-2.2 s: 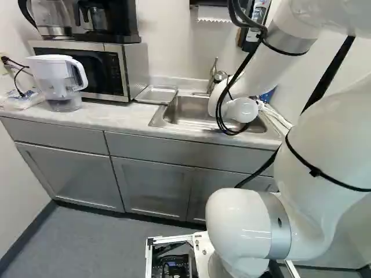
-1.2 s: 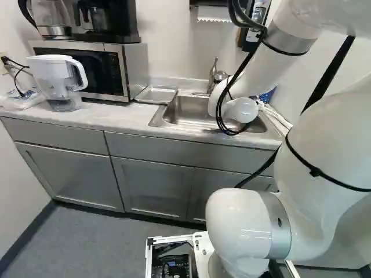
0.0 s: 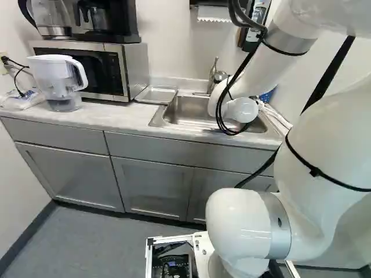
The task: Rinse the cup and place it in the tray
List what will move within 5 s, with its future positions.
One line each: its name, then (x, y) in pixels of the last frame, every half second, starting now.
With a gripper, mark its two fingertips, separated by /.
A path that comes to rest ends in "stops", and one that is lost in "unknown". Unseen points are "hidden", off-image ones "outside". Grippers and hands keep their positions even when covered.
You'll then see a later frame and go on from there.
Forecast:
black robot gripper: (212, 98)/(227, 100) (212, 98)/(227, 100) (212, 98)/(227, 100) (212, 99)/(227, 101) (208, 99)/(223, 101) (201, 98)/(216, 100) (194, 95)/(209, 97) (189, 90)/(204, 92) (187, 86)/(202, 87) (186, 83)/(200, 86) (187, 81)/(199, 88)

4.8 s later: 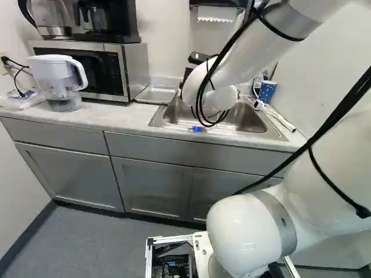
black robot gripper: (186, 82)/(200, 87) (187, 80)/(198, 90) (189, 79)/(197, 92) (191, 79)/(195, 92) (193, 79)/(193, 93) (194, 80)/(192, 93) (196, 81)/(190, 93) (198, 82)/(188, 92) (199, 82)/(188, 92) (198, 82)/(189, 92) (196, 81)/(191, 93)

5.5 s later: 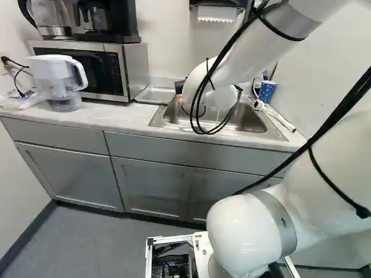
black robot gripper: (194, 79)/(192, 94) (192, 79)/(194, 93) (190, 79)/(196, 92) (188, 80)/(197, 91) (187, 81)/(199, 89) (186, 83)/(200, 87) (185, 84)/(200, 85) (180, 81)/(195, 83) (173, 79)/(187, 80) (165, 78)/(179, 78) (160, 80)/(174, 80)

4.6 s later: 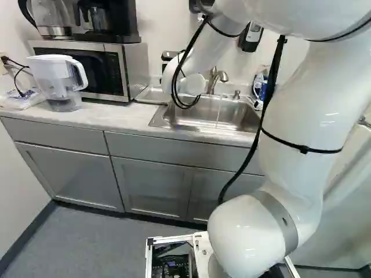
black robot gripper: (163, 78)/(177, 78) (159, 81)/(173, 81) (155, 83)/(169, 83) (153, 84)/(170, 84) (151, 84)/(171, 84) (150, 83)/(173, 83) (150, 77)/(174, 78) (150, 73)/(175, 74) (151, 67)/(175, 68) (155, 60)/(180, 62) (163, 56)/(188, 58)

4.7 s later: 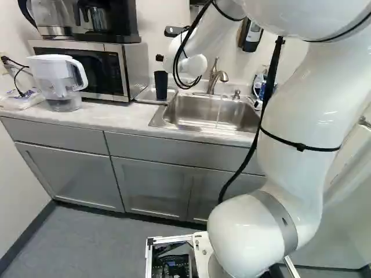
black robot gripper: (158, 58)/(183, 60) (167, 54)/(192, 57) (176, 52)/(201, 54) (184, 48)/(208, 51) (191, 47)/(214, 50) (197, 51)/(215, 53) (205, 56)/(213, 57) (209, 58)/(213, 59) (212, 60)/(215, 60) (216, 61)/(219, 62) (221, 64)/(225, 65)

